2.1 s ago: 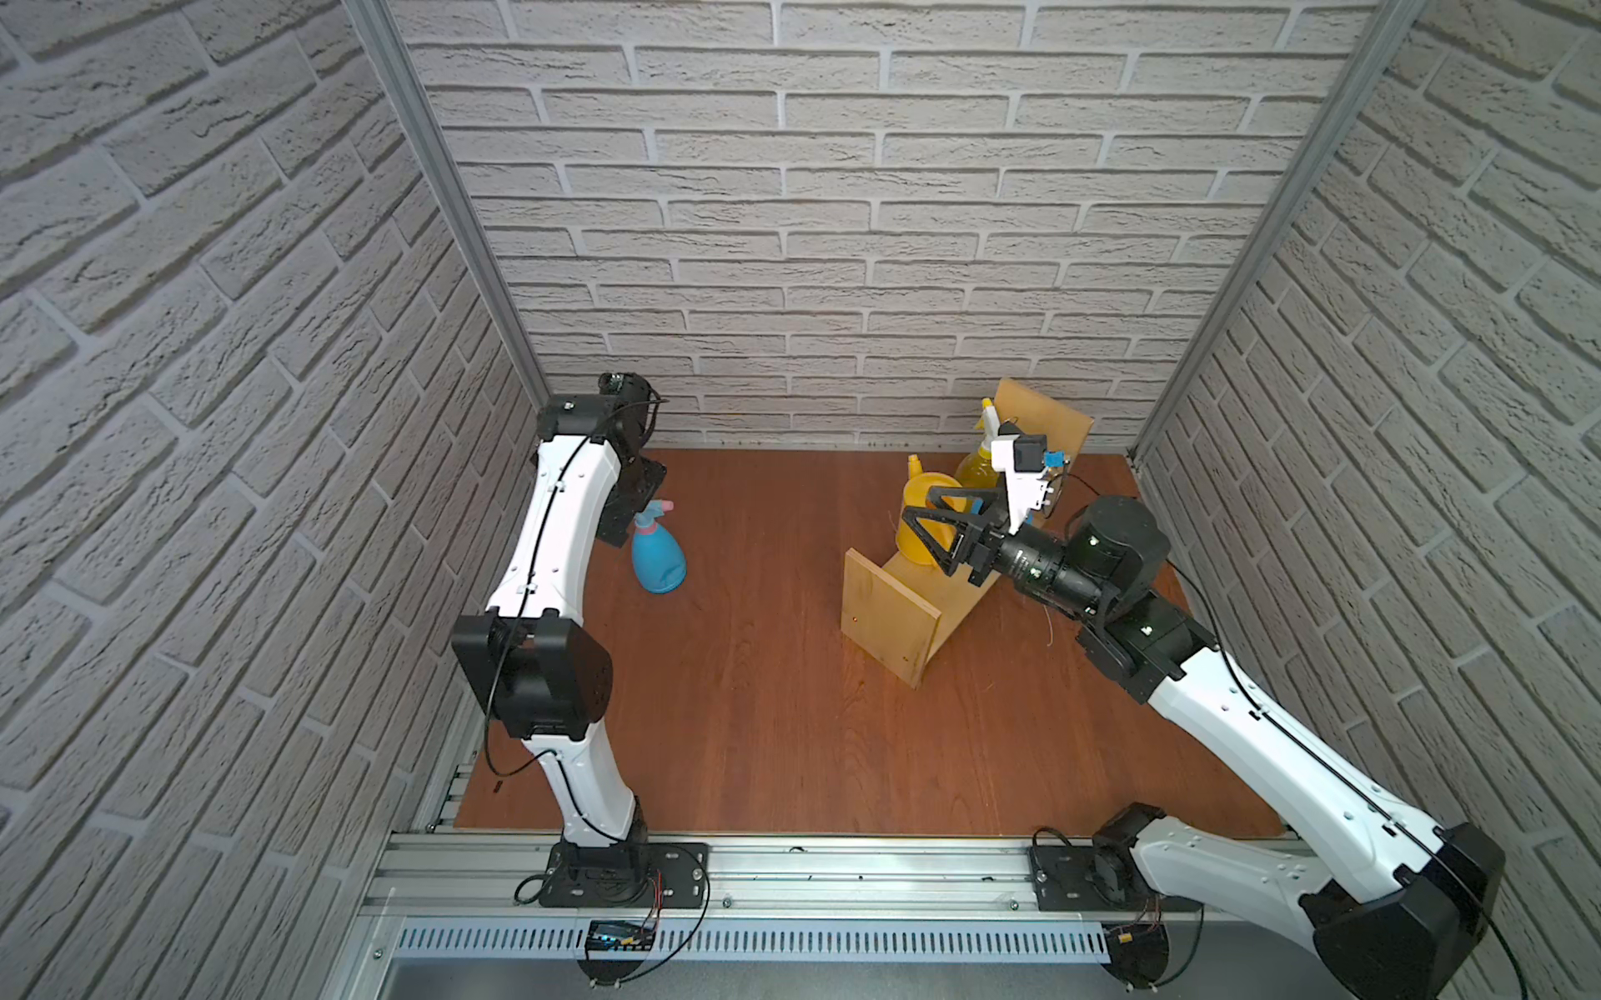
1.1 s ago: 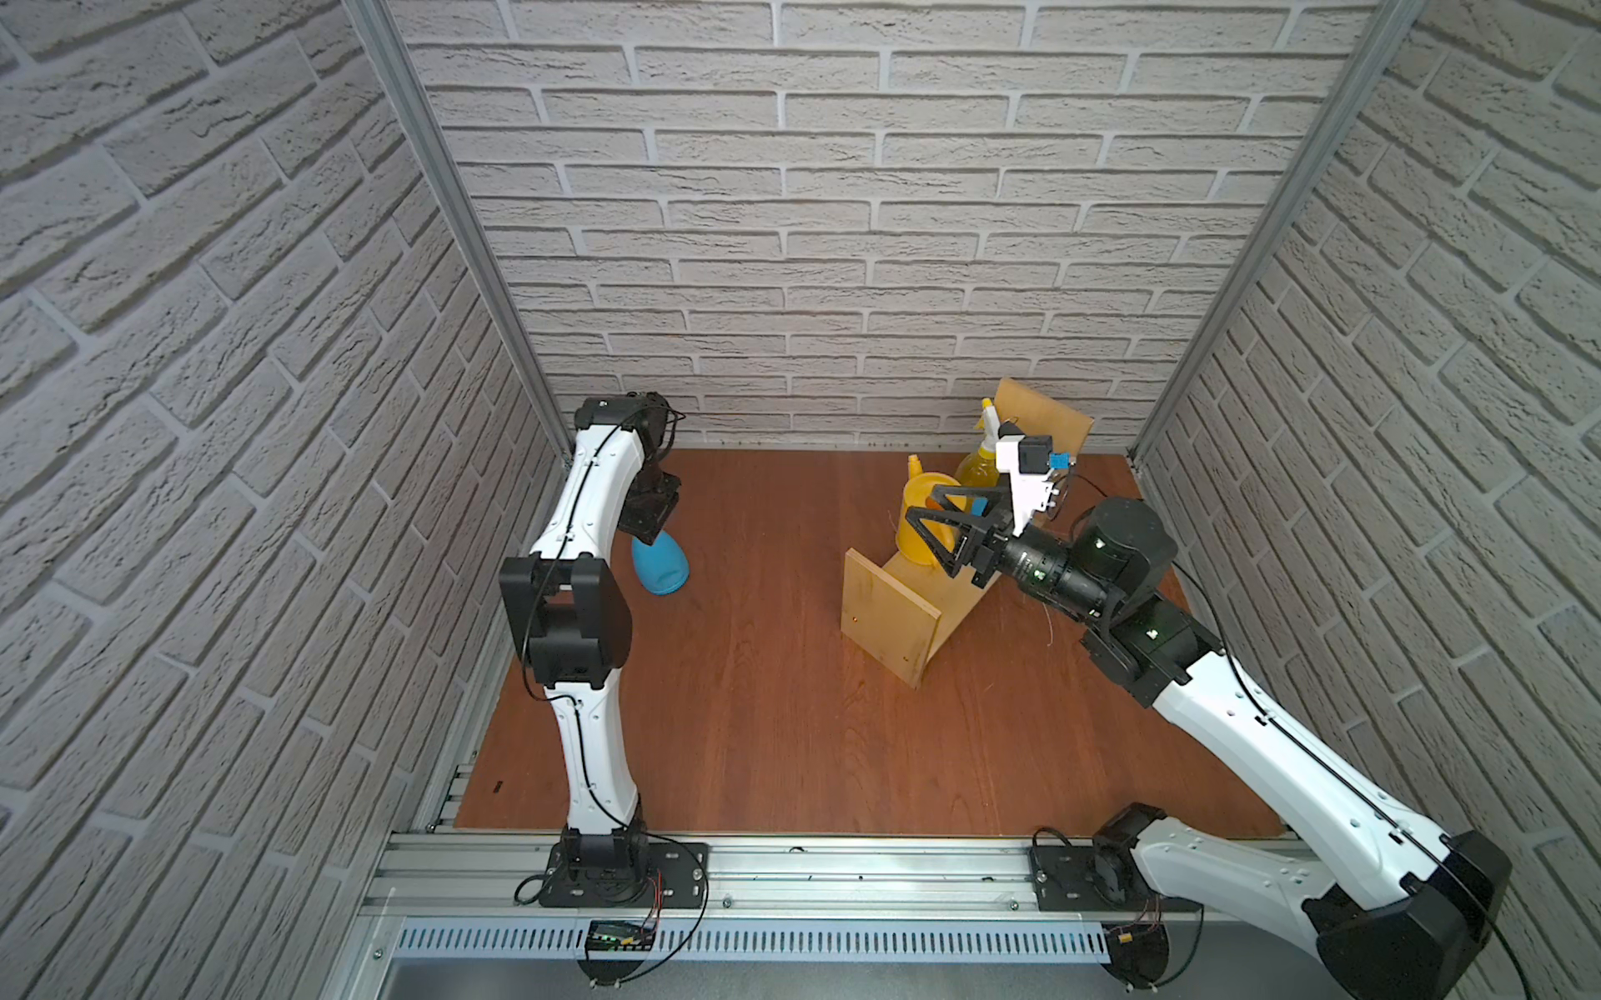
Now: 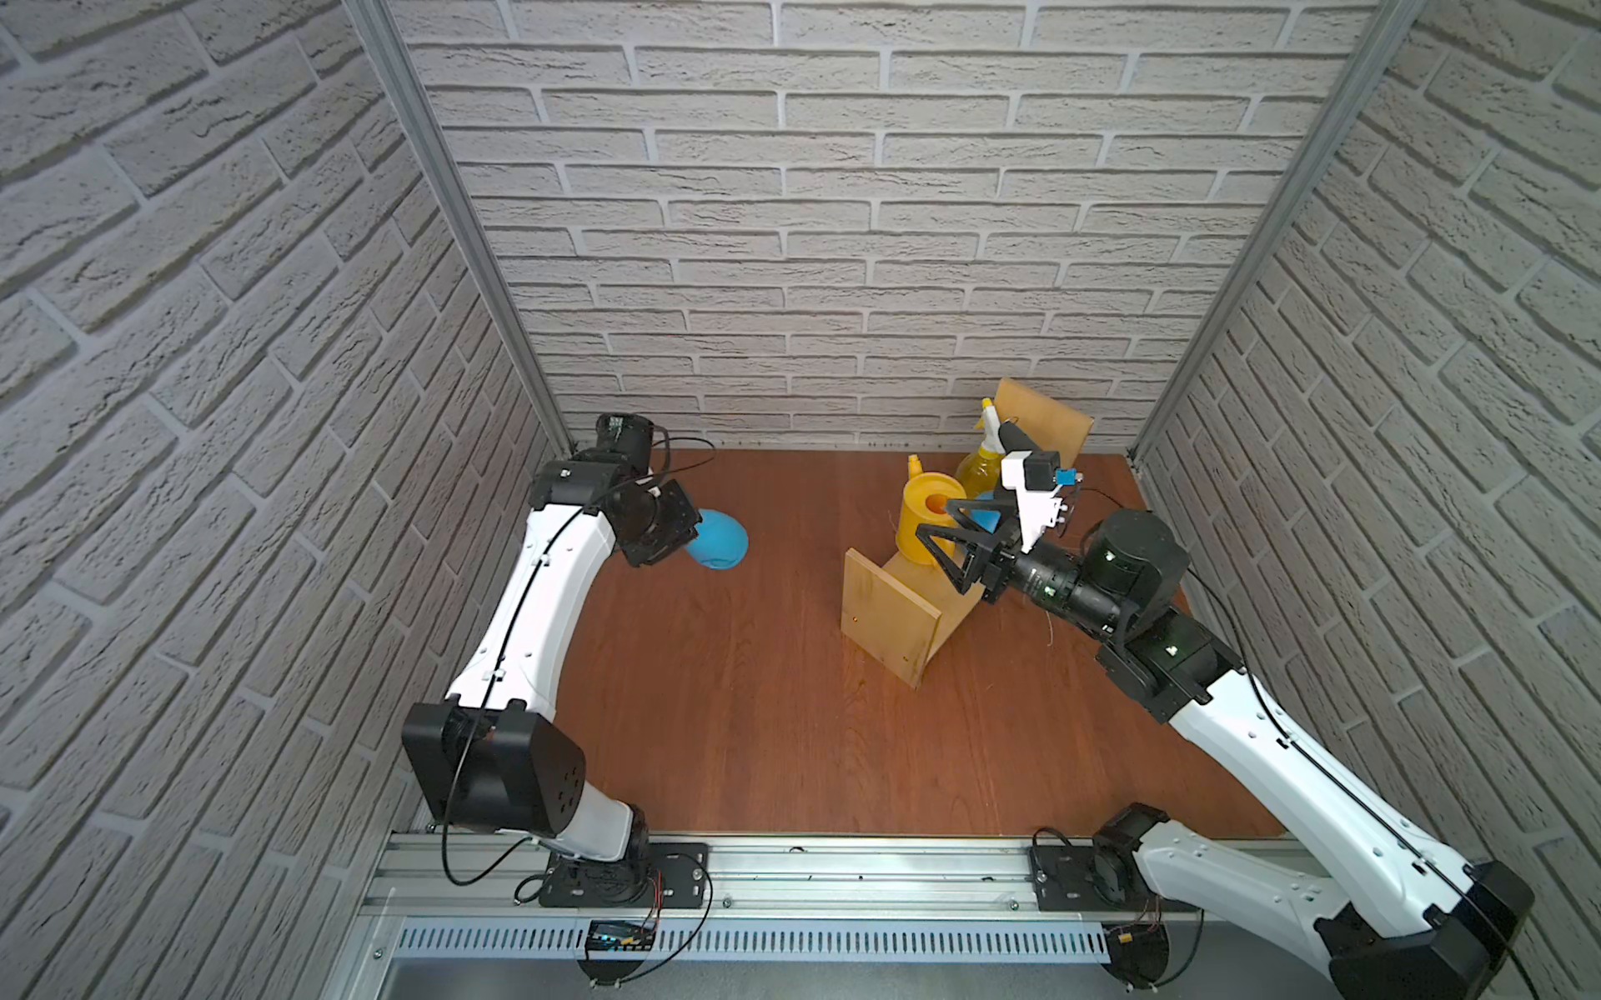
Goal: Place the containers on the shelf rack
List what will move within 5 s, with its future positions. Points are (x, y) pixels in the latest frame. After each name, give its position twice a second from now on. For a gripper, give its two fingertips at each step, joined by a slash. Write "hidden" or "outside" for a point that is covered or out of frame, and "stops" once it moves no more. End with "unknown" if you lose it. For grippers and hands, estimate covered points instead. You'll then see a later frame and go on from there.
light blue spray bottle with pink collar: (708, 535) (787, 617) (814, 678) (831, 680) (841, 676) (847, 683) (863, 664) (896, 605) (894, 595) (889, 596) (857, 612)
robot's left gripper: (688, 538)/(696, 532) (746, 614)/(752, 619) (763, 663)/(764, 674) (779, 658)/(780, 670) (786, 653)/(786, 665) (788, 648)/(789, 670) (781, 586)/(796, 653) (826, 500)/(854, 540) (851, 471)/(864, 497) (865, 486)/(867, 495) (868, 523)/(872, 536)
robot's right gripper: (917, 529)/(945, 506) (900, 565)/(923, 530) (843, 661)/(841, 608) (805, 648)/(809, 600) (780, 648)/(782, 622) (778, 641)/(778, 631) (816, 606)/(817, 595) (886, 531)/(888, 521) (897, 513)/(899, 504) (906, 511)/(907, 501) (896, 553)/(912, 505)

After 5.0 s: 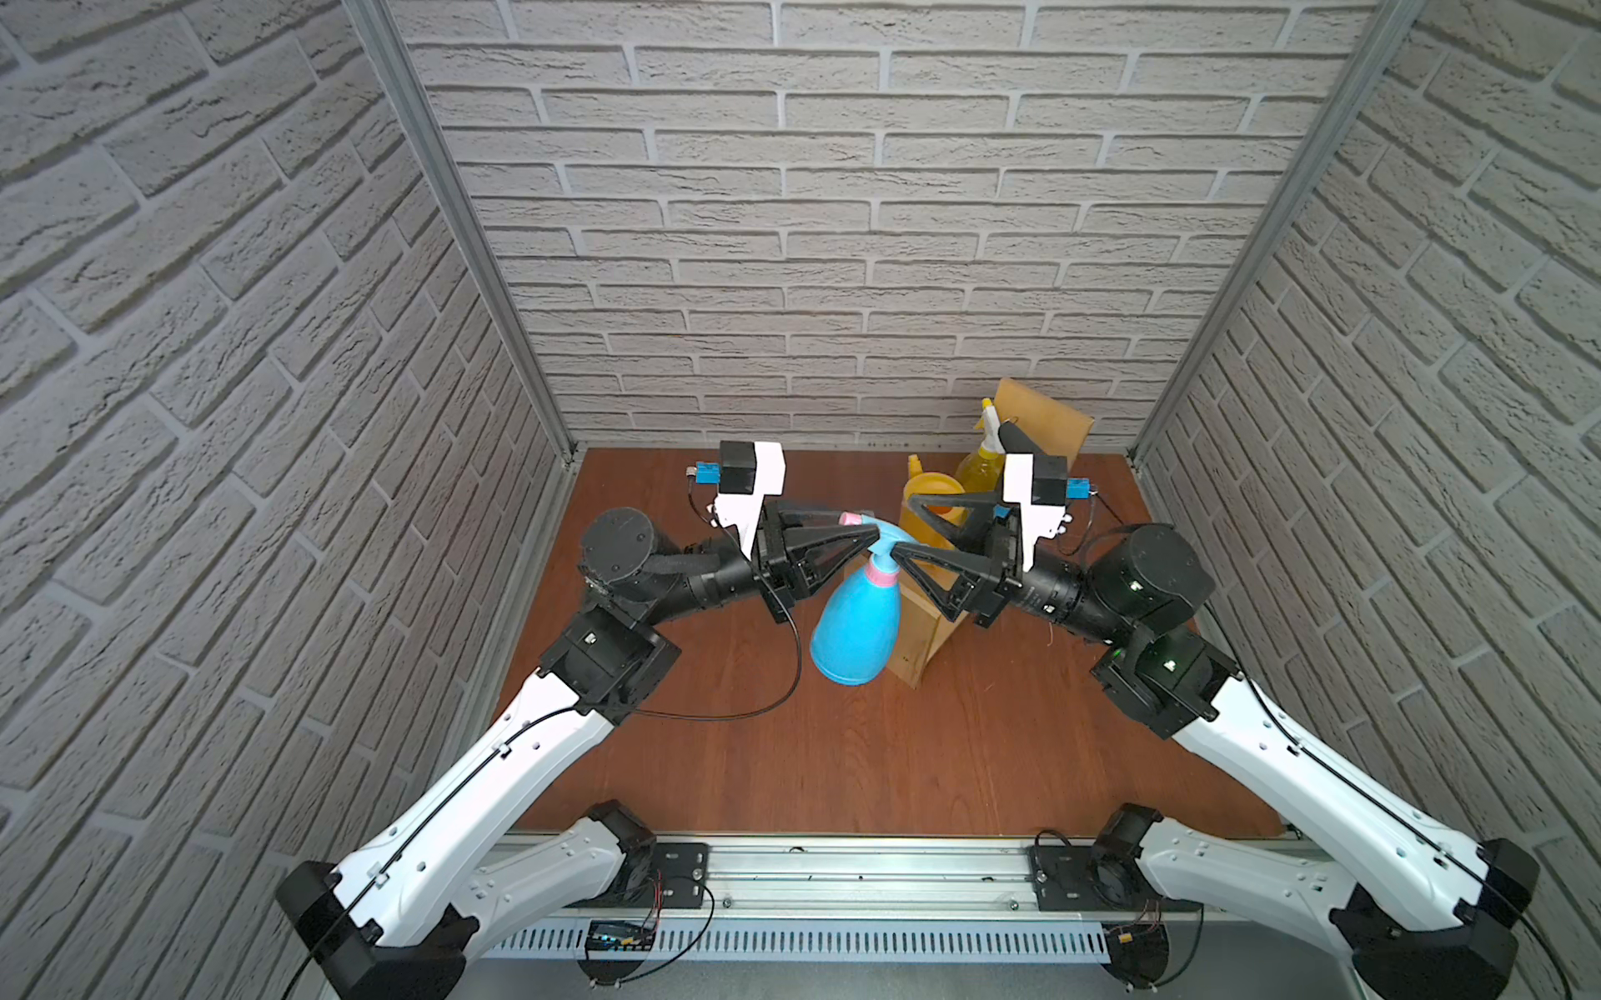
light blue spray bottle with pink collar: (861, 610) (816, 632) (818, 640) (819, 648) (831, 645) (917, 574) (976, 534) (951, 552) (935, 565) stops
robot's left gripper: (869, 518)/(873, 531) (854, 560)/(856, 574) (858, 560)/(860, 574) (860, 564)/(861, 577) (827, 501)/(856, 574) (702, 525)/(758, 523) (730, 566)/(776, 545) stops
robot's right gripper: (895, 547)/(909, 502) (902, 611)/(904, 564) (871, 597)/(871, 569) (863, 592)/(862, 579) (877, 593)/(878, 580) (978, 539)/(986, 527) (1016, 500)/(1029, 492) (955, 517)/(966, 509) (937, 521)/(948, 515) (930, 524)/(941, 519) (921, 531)/(941, 523)

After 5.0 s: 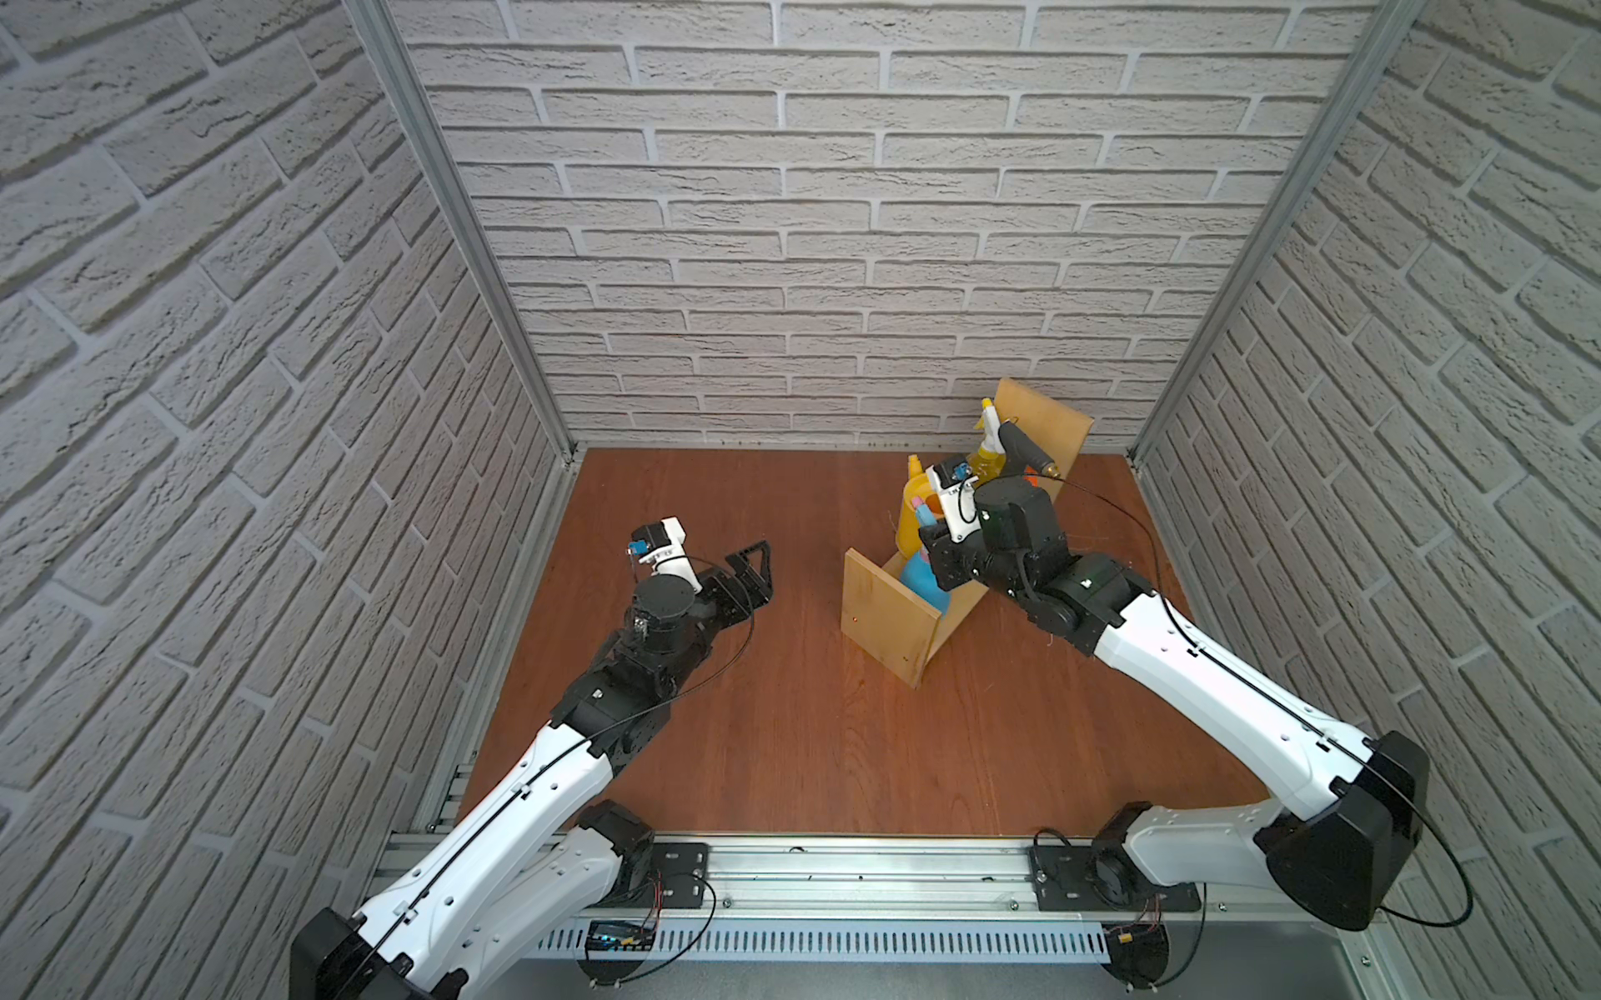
robot's left gripper: (720, 568)/(766, 545) (719, 568)/(765, 544) (720, 569)/(767, 545) (717, 560)/(771, 545) (697, 563)/(761, 559) (685, 571)/(751, 572) (650, 575)/(717, 571) (615, 616)/(674, 607) (624, 588)/(680, 583) stops
robot's right gripper: (922, 530)/(940, 523) (924, 533)/(964, 516) (966, 524)/(1027, 500) (1076, 521)/(1147, 536) (1124, 602)/(1186, 640) (1067, 591)/(1124, 612) (1043, 581)/(1100, 593) stops

